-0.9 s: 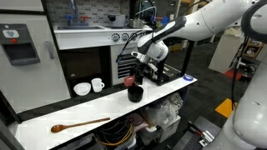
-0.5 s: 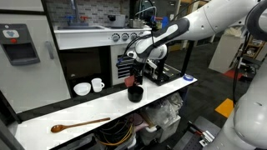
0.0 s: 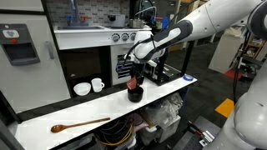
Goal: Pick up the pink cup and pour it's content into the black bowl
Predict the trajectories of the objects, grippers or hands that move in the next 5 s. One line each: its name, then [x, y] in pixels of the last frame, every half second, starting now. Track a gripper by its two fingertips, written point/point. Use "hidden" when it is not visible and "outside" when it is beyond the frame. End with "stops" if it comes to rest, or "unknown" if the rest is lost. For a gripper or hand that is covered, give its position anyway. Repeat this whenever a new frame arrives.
pink cup: [132, 83] [127, 84] [122, 86] [117, 91] [112, 97] hidden hidden hidden hidden hidden [110, 101]
gripper: [132, 82]/[137, 87] [126, 81]/[133, 86] [120, 84]/[128, 88] [115, 87]/[123, 91] [110, 93]/[118, 98] [111, 96]/[118, 99] [108, 96]/[115, 100] [105, 98]/[113, 101] [103, 97]/[111, 100] [104, 97]/[112, 99] [105, 99]/[113, 101]

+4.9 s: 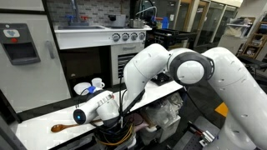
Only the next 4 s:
gripper: [105, 99]/[113, 102] [105, 99]/[114, 102] [104, 99]/[115, 102] [104, 97]/[114, 103] [101, 90]/[109, 98] [102, 77]/[106, 87] [108, 67]/[107, 77] [120, 63]/[115, 73] [129, 67]/[123, 75]

